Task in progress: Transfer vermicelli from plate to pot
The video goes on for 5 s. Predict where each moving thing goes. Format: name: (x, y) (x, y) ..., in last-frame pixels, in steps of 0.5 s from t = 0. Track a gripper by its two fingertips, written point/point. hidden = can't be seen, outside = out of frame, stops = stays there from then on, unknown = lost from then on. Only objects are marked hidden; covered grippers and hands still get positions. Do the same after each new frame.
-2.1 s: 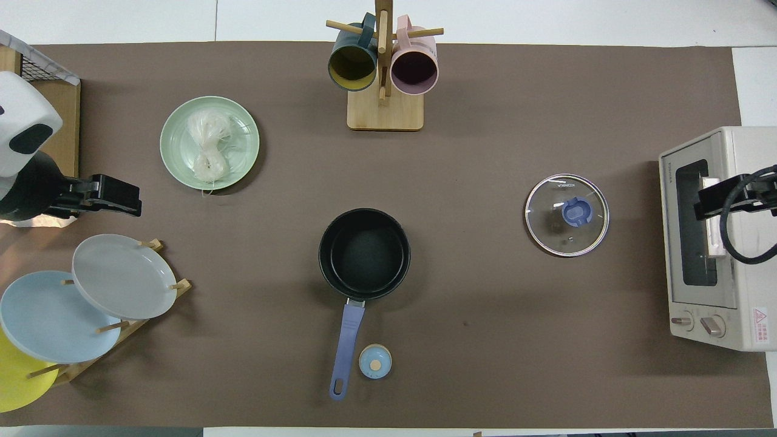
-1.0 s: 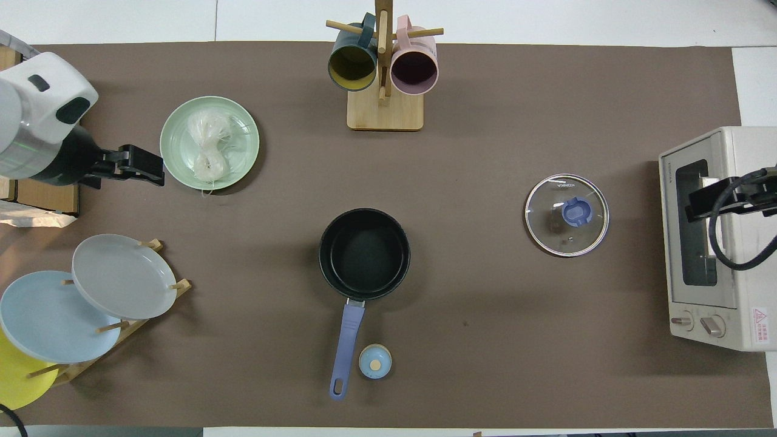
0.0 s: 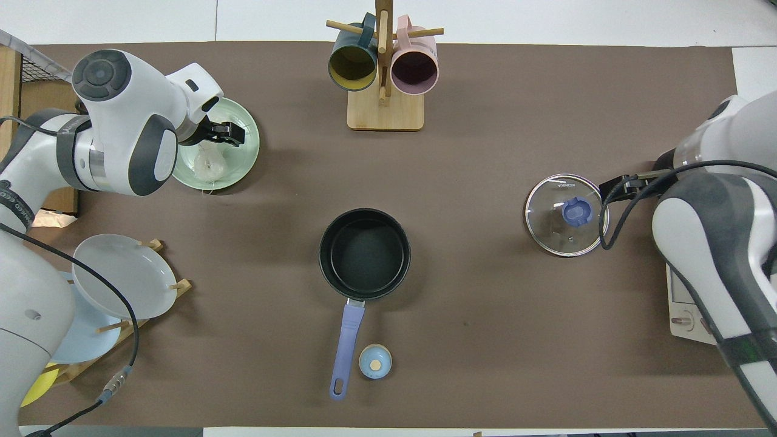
white vermicelli bundle: (210, 144) (210, 144) (210, 144) (193, 130) (232, 167) (333, 229) (355, 247) (360, 250) stops
glass lid with blue knob: (567, 215) (567, 215) (567, 215) (567, 215) (567, 215) (567, 215) (570, 211) (564, 203) (547, 204) (499, 215) (421, 231)
robot's left gripper: (233, 139)/(190, 136) (232, 142)/(189, 138) (218, 143)/(203, 141) (195, 128)/(183, 128) (233, 155)/(219, 157) (334, 222)/(320, 223) (355, 235)/(343, 236) (358, 235)/(346, 236) (365, 237)/(331, 240) (253, 204)/(196, 208) (169, 198)/(107, 201)
robot's right gripper: (655, 192)/(603, 197) (606, 200)/(561, 208) (600, 210)/(557, 217) (592, 211)/(551, 219) (590, 210)/(553, 217) (585, 210)/(557, 216) (591, 204)/(562, 211) (586, 192)/(555, 201) (571, 196)/(539, 205) (540, 197)/(507, 203) (444, 231)/(407, 234)

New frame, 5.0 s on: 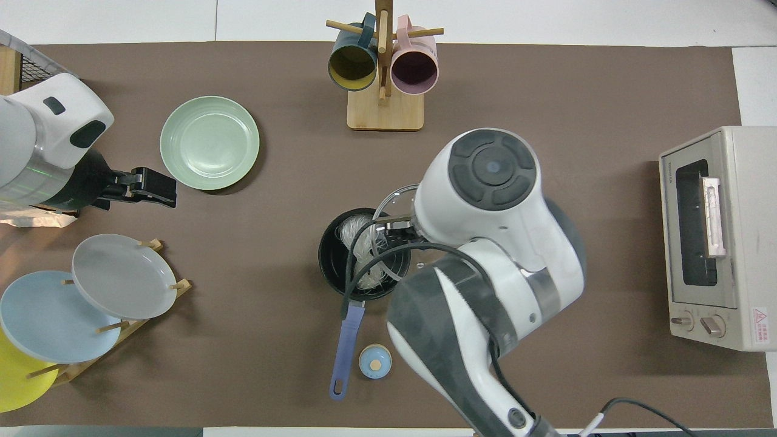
glass lid with blue knob: (418, 232) hidden hidden hidden hidden hidden hidden hidden hidden hidden (363, 254)
robot's left gripper: (168, 198)/(106, 201) (139, 203)/(70, 206) (140, 203)/(71, 205) (146, 212)/(79, 214) (149, 207)/(82, 210) (146, 204)/(78, 207) (146, 204)/(79, 207) (144, 204)/(77, 207) (142, 203)/(75, 207) (141, 203)/(74, 207) (135, 202)/(67, 207)
robot's right gripper: (439, 233)/(403, 236) (377, 245)/(343, 245) (379, 243)/(345, 243) (382, 247)/(349, 247) (382, 249)/(349, 249) (382, 250)/(349, 250) (381, 251)/(348, 251) (382, 253)/(349, 252) (380, 256)/(347, 254) (380, 256)/(344, 253) (413, 224)/(362, 219)

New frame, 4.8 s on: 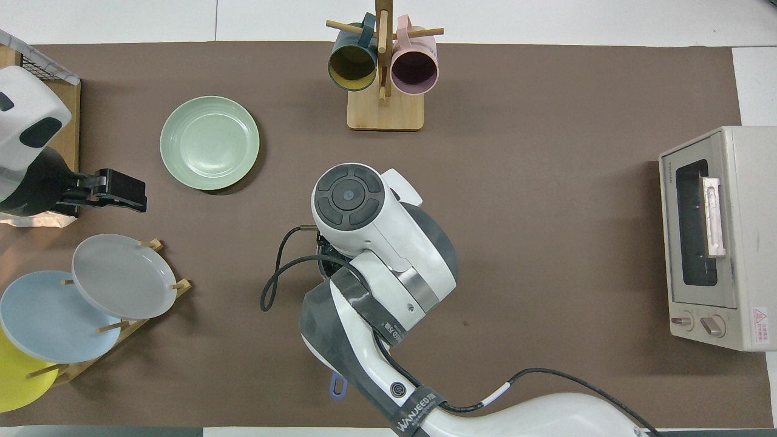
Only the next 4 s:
robot's right gripper: (391, 246)/(343, 243) (475, 204)/(419, 198) (647, 202)/(578, 196) (736, 197)/(668, 193) (742, 197)/(673, 197) (749, 200)/(680, 199) stops

